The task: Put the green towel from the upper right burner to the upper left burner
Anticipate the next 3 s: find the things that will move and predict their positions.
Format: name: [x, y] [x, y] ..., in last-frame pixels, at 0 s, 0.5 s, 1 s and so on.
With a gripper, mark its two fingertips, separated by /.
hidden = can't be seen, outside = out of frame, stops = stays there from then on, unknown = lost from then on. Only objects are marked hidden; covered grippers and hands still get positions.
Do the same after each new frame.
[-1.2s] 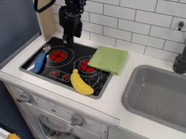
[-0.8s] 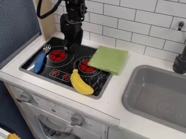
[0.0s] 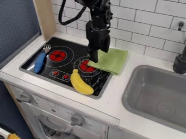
green towel: [109, 59] [109, 59] [108, 59] [90, 53] [78, 50] [69, 49] [67, 48]
black robot gripper: [95, 62]/[106, 53] [97, 67]/[107, 58] [96, 67]/[106, 57] [79, 62]/[87, 53] [68, 59]/[74, 50] [60, 57]/[64, 48] [58, 53]/[62, 44]

